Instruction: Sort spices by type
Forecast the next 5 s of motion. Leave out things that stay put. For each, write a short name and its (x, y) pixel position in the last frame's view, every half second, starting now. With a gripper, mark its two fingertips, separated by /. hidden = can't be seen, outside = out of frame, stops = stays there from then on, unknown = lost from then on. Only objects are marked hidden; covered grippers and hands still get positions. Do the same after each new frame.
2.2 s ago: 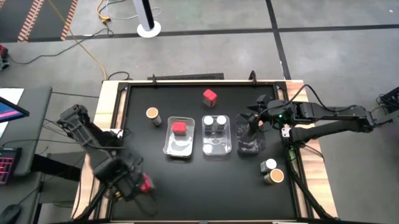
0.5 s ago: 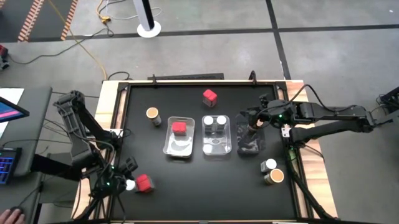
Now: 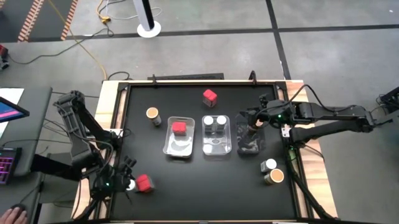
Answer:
robot's left gripper: (135, 181)/(130, 187) (136, 177)/(132, 184) (137, 176)/(129, 187) (136, 179)/(127, 191) (135, 187)/(123, 196) (134, 188)/(121, 194) (136, 187)/(123, 193) (135, 187)/(122, 191) (135, 188)/(123, 191) stops

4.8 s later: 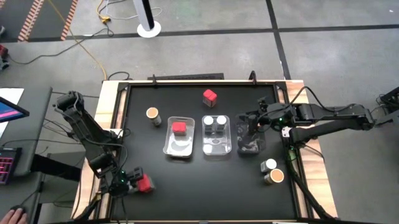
robot's left gripper: (134, 188)/(125, 191) (136, 185)/(130, 193) (134, 180)/(133, 188) (148, 151)/(149, 160) (181, 130)/(184, 139) (214, 124)/(216, 133) (217, 128)/(218, 137) (216, 134)/(215, 142) (213, 135)/(213, 143) stops
robot's right gripper: (239, 117)/(246, 113) (239, 117)/(246, 113) (239, 121)/(245, 114) (239, 124)/(244, 117) (252, 119)/(258, 111) (264, 115)/(270, 108) stops

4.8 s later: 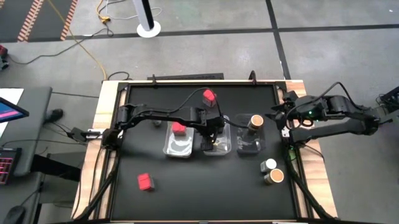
robot's left gripper: (213, 132)/(213, 140) (213, 133)/(213, 141) (212, 132)/(213, 141) (212, 132)/(213, 141) (212, 132)/(213, 141) (212, 132)/(213, 141) (212, 132)/(213, 141) (212, 131)/(212, 142) (213, 130)/(214, 141) (220, 130)/(221, 142) (224, 125)/(225, 138)

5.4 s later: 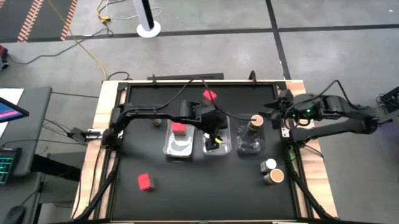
robot's left gripper: (221, 127)/(221, 140) (194, 123)/(195, 135) (169, 121)/(170, 133) (160, 121)/(162, 133) (161, 122)/(162, 133) (161, 122)/(162, 133) (161, 122)/(162, 133) (160, 120)/(162, 131) stops
robot's right gripper: (258, 113)/(263, 105) (239, 109)/(246, 101) (224, 102)/(232, 94) (241, 120)/(252, 114) (256, 142)/(268, 137) (271, 164)/(284, 161) (272, 176)/(286, 175) (270, 179)/(283, 176) (270, 176)/(287, 173) (270, 176)/(287, 173) (268, 178)/(283, 175)

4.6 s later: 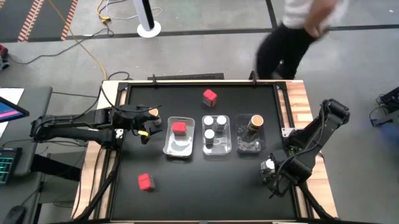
orange-lidded spice jar: (274, 177) (272, 177) (267, 181) (253, 178) (245, 177) hidden hidden (248, 170) stops
robot's right gripper: (270, 176)/(286, 172) (269, 179)/(282, 176) (264, 189)/(274, 182) (254, 187)/(257, 175) (254, 177)/(247, 165) (254, 174)/(246, 161) (255, 175)/(244, 161) (250, 168)/(247, 150) (244, 160)/(254, 147) (249, 162)/(263, 153) (241, 168)/(255, 160)

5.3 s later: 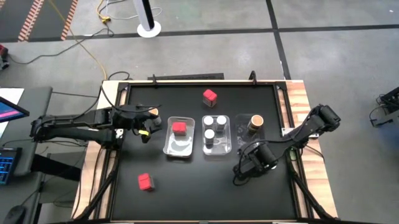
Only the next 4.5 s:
orange-lidded spice jar: (248, 170) hidden hidden hidden hidden (252, 124) (249, 120) (245, 119) stops
robot's right gripper: (243, 171)/(257, 163) (243, 173)/(258, 166) (242, 172)/(256, 166) (242, 172)/(253, 167) (252, 160)/(262, 152) (256, 132)/(263, 121) (252, 125)/(252, 112) (249, 123)/(248, 111) stops

